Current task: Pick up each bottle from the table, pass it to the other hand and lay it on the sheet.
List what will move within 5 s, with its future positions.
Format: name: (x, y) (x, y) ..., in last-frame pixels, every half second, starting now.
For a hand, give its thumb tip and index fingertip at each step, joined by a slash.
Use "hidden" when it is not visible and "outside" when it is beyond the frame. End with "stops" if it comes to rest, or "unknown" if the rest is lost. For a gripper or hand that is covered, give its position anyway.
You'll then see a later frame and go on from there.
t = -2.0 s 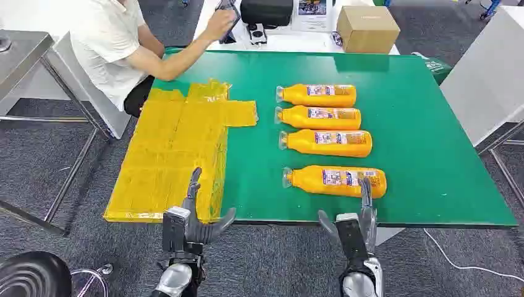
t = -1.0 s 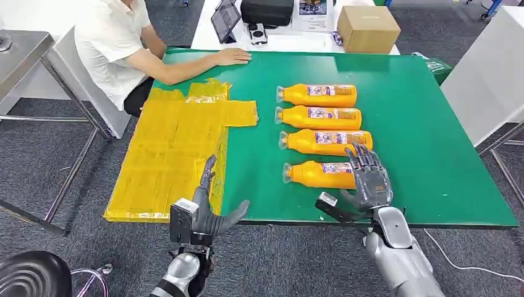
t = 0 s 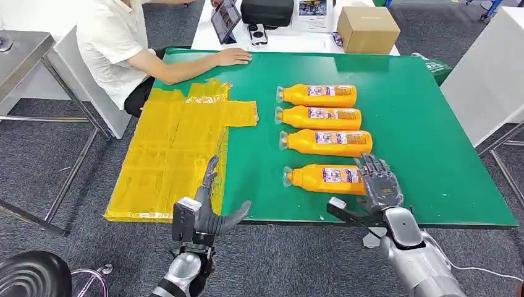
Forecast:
orange juice bottle: (337, 179) (335, 178) (332, 177) (334, 177) (335, 176) (309, 172) (277, 172) (236, 181) (223, 184) (211, 175) (201, 176)
dark smartphone: hidden (210, 2) (177, 2) (197, 34) (213, 60) (208, 59) (208, 56) stops
left robot hand: (250, 203)/(216, 158) (252, 205)/(219, 158) (255, 203)/(223, 157) (257, 204)/(224, 157) (258, 205)/(225, 157) (247, 205)/(226, 169) (247, 209)/(232, 171) (246, 198)/(220, 173) (245, 193)/(215, 173) (233, 190)/(203, 173) (220, 189)/(189, 171)
right robot hand: (355, 200)/(356, 159) (352, 197)/(358, 158) (344, 194)/(349, 161) (345, 194)/(351, 162) (346, 193)/(353, 163) (318, 200)/(326, 168) (288, 206)/(296, 172) (252, 212)/(254, 177) (239, 213)/(240, 177) (227, 220)/(231, 170) (235, 222)/(243, 169)
human hand on the left: (239, 50)/(251, 54) (236, 52)/(248, 57) (232, 55)/(244, 59) (219, 59)/(230, 64) (209, 62)/(219, 69) (204, 62)/(216, 67) (204, 59)/(216, 64) stops
human hand on the right: outside (205, 2)/(212, 2) (170, 2)/(178, 2) (195, 30)/(201, 34) (215, 53)/(219, 59) (211, 51)/(216, 57) (212, 47)/(216, 53) stops

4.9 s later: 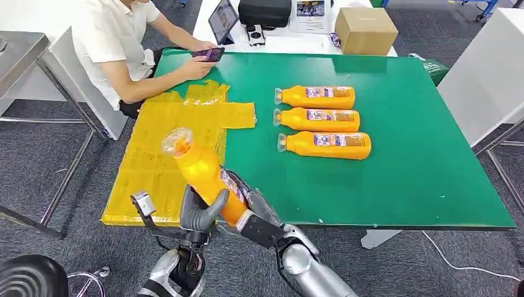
orange juice bottle: (207, 178) (176, 167) (186, 166) (197, 181) (215, 185) (223, 190) (225, 190) (212, 162) (198, 110) (193, 85) (193, 85)
orange juice bottle: (326, 145) (326, 145) (326, 145) (326, 145) (326, 145) (326, 145) (340, 173) (342, 179) stops
left robot hand: (226, 191)/(197, 174) (196, 179)/(156, 162) (201, 180)/(169, 156) (205, 193)/(201, 162) (231, 190)/(229, 162) (238, 205)/(233, 155) (237, 188)/(201, 134) (247, 195)/(203, 135) (257, 202)/(212, 138) stops
right robot hand: (220, 226)/(226, 171) (293, 209)/(310, 159) (370, 195)/(408, 144) (366, 190)/(402, 139) (356, 189)/(382, 141) (342, 193)/(367, 145) (313, 203)/(342, 163) (333, 209)/(352, 168) (341, 205)/(354, 164) (340, 200)/(352, 160) (345, 197)/(356, 159)
human hand on the left: (206, 57)/(216, 63) (206, 58)/(216, 63) (212, 65)/(222, 74) (249, 111)/(257, 121) (287, 130)/(294, 140) (291, 133)/(295, 145) (300, 165)/(305, 180) (245, 165)/(258, 165) (203, 117)/(224, 110) (194, 79)/(213, 76) (194, 62)/(205, 70)
human hand on the right: (212, 46)/(217, 53) (212, 46)/(217, 53) (214, 44)/(214, 57) (221, 46)/(211, 63) (223, 51)/(212, 66) (223, 51)/(211, 65) (225, 50)/(213, 65) (217, 47)/(214, 66) (210, 43)/(211, 61) stops

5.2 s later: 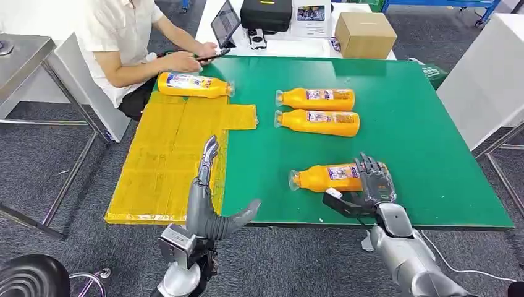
orange juice bottle: (341, 177) (343, 185) (347, 185) (323, 183) (285, 188) (255, 189) (240, 188) (231, 182) (229, 179) (230, 181) (217, 175)
orange juice bottle: (318, 122) (319, 125) (317, 125) (317, 123) (318, 122) (322, 133) (329, 151) (327, 188) stops
dark smartphone: (213, 56) (215, 58) (211, 59) (210, 57) (213, 59) (215, 61) (218, 62) (219, 63) (215, 52) (189, 30) (195, 37)
left robot hand: (260, 201)/(215, 137) (260, 203)/(215, 138) (254, 203)/(210, 143) (245, 209)/(214, 161) (253, 213)/(220, 171) (258, 211)/(224, 168) (255, 202)/(224, 153) (249, 191)/(215, 161) (247, 186)/(221, 154) (247, 187)/(219, 154) (235, 186)/(206, 156)
right robot hand: (346, 195)/(357, 159) (355, 199)/(357, 167) (365, 203)/(363, 171) (331, 207)/(335, 172) (292, 213)/(298, 176) (265, 217)/(269, 178) (250, 218)/(255, 177) (240, 217)/(251, 178) (236, 214)/(250, 175) (233, 215)/(246, 167) (344, 181)/(417, 125)
human hand on the left: (194, 56)/(202, 67) (201, 61)/(209, 66) (196, 60)/(206, 67) (201, 53)/(209, 61) (246, 79)/(254, 86) (280, 115)/(287, 123) (292, 143)/(297, 153) (289, 162)/(294, 171) (211, 46)/(219, 50) (178, 31)/(188, 41) (185, 41)/(195, 47)
human hand on the right: (215, 45)/(209, 62) (215, 48)/(210, 62) (210, 48)/(208, 62) (209, 45)/(207, 61) (210, 44)/(208, 64) (212, 46)/(211, 66) (214, 47)/(215, 65) (215, 48)/(219, 61) (206, 41)/(210, 60) (179, 21)/(188, 36) (185, 27)/(193, 42)

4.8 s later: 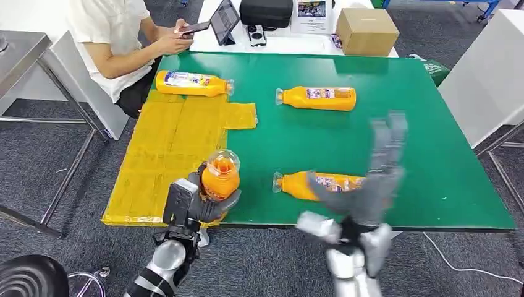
orange juice bottle: (220, 183) (213, 164) (210, 167) (199, 177) (194, 183) (194, 184) (194, 184) (191, 147) (187, 110) (186, 103) (186, 103)
dark smartphone: (193, 29) (198, 48) (200, 53) (206, 57) (209, 58) (210, 55) (211, 54) (212, 53) (213, 51) stops
left robot hand: (239, 192)/(206, 163) (228, 176)/(206, 145) (227, 174)/(224, 145) (215, 189)/(215, 155) (209, 197)/(210, 154) (223, 187)/(230, 140) (235, 176)/(243, 130) (232, 180)/(193, 137) (231, 189)/(193, 142) (241, 193)/(204, 143) (248, 191)/(214, 144)
right robot hand: (310, 176)/(377, 121) (395, 190)/(477, 131) (394, 192)/(463, 134) (366, 193)/(421, 134) (353, 193)/(399, 136) (349, 196)/(393, 139) (348, 199)/(392, 142) (326, 207)/(371, 165) (341, 213)/(374, 173) (335, 206)/(357, 164) (323, 211)/(334, 168)
human hand on the left: (182, 34)/(192, 41) (189, 51)/(199, 57) (191, 54)/(201, 59) (193, 56)/(203, 64) (195, 57)/(205, 65) (203, 55)/(213, 50) (211, 126)/(226, 119) (175, 153)/(199, 145) (175, 60)/(181, 51) (207, 49)/(216, 49) (215, 50)/(223, 55)
human hand on the right: (182, 21)/(191, 35) (191, 36)/(196, 52) (193, 41)/(198, 55) (207, 44)/(209, 58) (213, 44)/(214, 58) (214, 42)/(214, 58) (217, 40)/(212, 61) (219, 40)/(212, 62) (221, 40)/(213, 58) (219, 38)/(221, 51) (217, 36)/(222, 49)

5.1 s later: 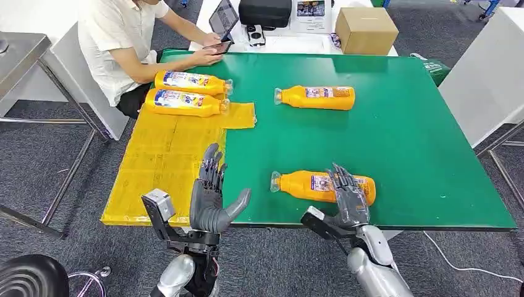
orange juice bottle: (325, 188) (325, 188) (326, 186) (326, 186) (324, 185) (325, 180) (323, 178) (310, 173) (300, 171) (262, 182) (237, 180)
dark smartphone: (215, 48) (217, 46) (218, 48) (219, 47) (218, 28) hidden (229, 7) (229, 10) (229, 7) stops
left robot hand: (249, 190)/(216, 144) (252, 193)/(220, 147) (255, 196)/(224, 150) (255, 199)/(232, 157) (255, 197)/(230, 155) (255, 196)/(230, 153) (256, 197)/(231, 155) (259, 202)/(234, 164) (265, 218)/(241, 181) (273, 215)/(244, 182) (266, 206)/(232, 179)
right robot hand: (321, 213)/(329, 170) (321, 213)/(328, 169) (339, 208)/(343, 168) (341, 209)/(344, 168) (337, 204)/(342, 163) (334, 198)/(340, 165) (333, 198)/(337, 166) (319, 202)/(325, 168) (304, 204)/(315, 169) (273, 220)/(278, 176) (256, 223)/(260, 179)
human hand on the left: (215, 50)/(223, 56) (215, 51)/(224, 52) (216, 54)/(225, 54) (216, 53)/(225, 53) (216, 54)/(224, 53) (214, 51)/(219, 52) (212, 50)/(218, 52) (209, 50)/(214, 53) (209, 49)/(215, 53) (210, 48)/(215, 52) (183, 51)/(197, 42)
human hand on the right: (217, 35)/(222, 49) (221, 38)/(224, 48) (217, 35)/(224, 49) (225, 39)/(224, 50) (214, 30)/(217, 37) (182, 1)/(187, 2) (216, 6)/(222, 6) (200, 18)/(204, 23) (215, 36)/(220, 46) (218, 41)/(223, 51) (218, 46)/(224, 57)

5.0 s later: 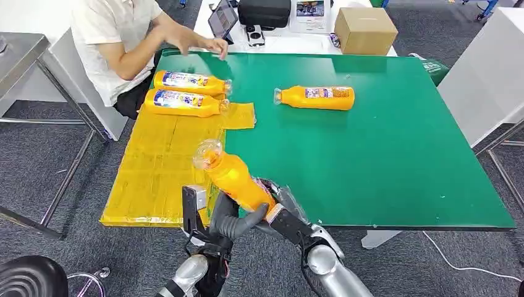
orange juice bottle: (237, 180) (235, 176) (231, 173) (227, 171) (228, 168) (224, 172) (220, 178) (216, 180) (224, 185) stops
orange juice bottle: (316, 98) (316, 98) (319, 99) (324, 106) (331, 138) (327, 168) (328, 181) stops
left robot hand: (266, 206)/(232, 179) (262, 199)/(227, 176) (255, 193)/(220, 173) (245, 189)/(214, 167) (231, 189)/(215, 154) (225, 190)/(218, 157) (218, 194)/(221, 161) (212, 197)/(219, 155) (233, 199)/(236, 161) (239, 205)/(244, 161) (239, 205)/(245, 161)
right robot hand: (256, 223)/(260, 179) (250, 222)/(258, 176) (241, 229)/(253, 171) (244, 228)/(258, 168) (256, 203)/(295, 150) (302, 198)/(343, 138) (328, 199)/(360, 134) (328, 199)/(352, 136) (327, 211)/(350, 148) (332, 214)/(356, 153) (334, 213)/(359, 153)
human hand on the left: (183, 51)/(197, 42) (252, 86)/(271, 71) (281, 105)/(295, 95) (289, 113)/(302, 105) (297, 140)/(311, 127) (296, 140)/(314, 132) (256, 55)/(267, 48) (210, 15)/(213, 7) (210, 21)/(216, 13) (175, 23)/(180, 14) (200, 166)/(193, 185)
human hand on the right: (218, 46)/(224, 57) (219, 49)/(228, 57) (219, 54)/(227, 62) stops

